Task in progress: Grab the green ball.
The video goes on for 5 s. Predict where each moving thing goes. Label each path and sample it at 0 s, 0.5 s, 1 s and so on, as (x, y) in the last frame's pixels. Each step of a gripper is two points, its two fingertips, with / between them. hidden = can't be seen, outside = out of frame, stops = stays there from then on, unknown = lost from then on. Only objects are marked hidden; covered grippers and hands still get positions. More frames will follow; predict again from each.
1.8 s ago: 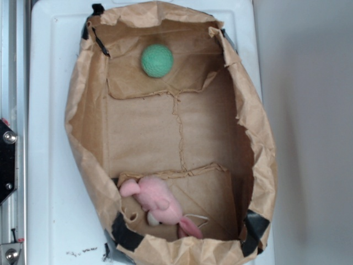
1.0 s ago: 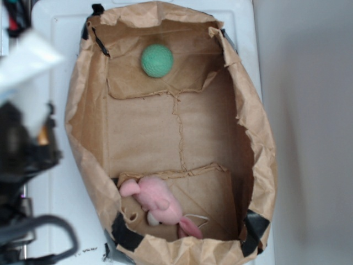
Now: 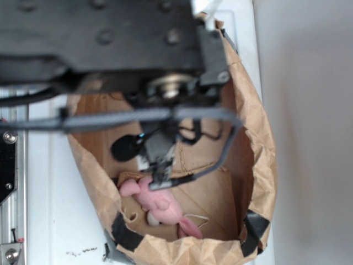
robot's right gripper: (163, 67)/(172, 132) (175, 54)/(182, 116) (171, 48)/(182, 106) (146, 55)/(180, 101) (129, 62)/(173, 99) (119, 64)/(168, 95) (117, 64)/(168, 92) (112, 64)/(162, 96) (110, 65)/(155, 103) (112, 65)/(157, 102) (191, 75)/(234, 104)

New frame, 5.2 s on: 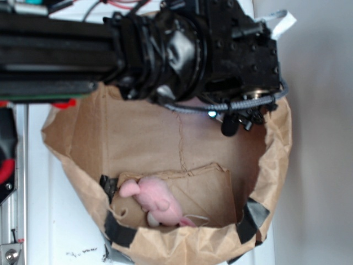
robot's right gripper: (199, 81)/(243, 106) (179, 79)/(224, 98) (166, 68)/(211, 85) (147, 65)/(193, 81) (144, 61)/(189, 76) (150, 58)/(196, 70) (156, 51)/(201, 61) (153, 38)/(198, 49) (151, 36)/(196, 47) (162, 35)/(209, 37) (167, 35)/(203, 37)

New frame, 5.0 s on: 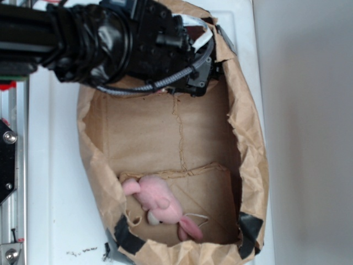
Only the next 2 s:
robot's right gripper: (167, 35)/(203, 37) (171, 36)/(202, 38) (158, 54)/(182, 73) (152, 74)/(170, 97) (179, 92)/(185, 124)

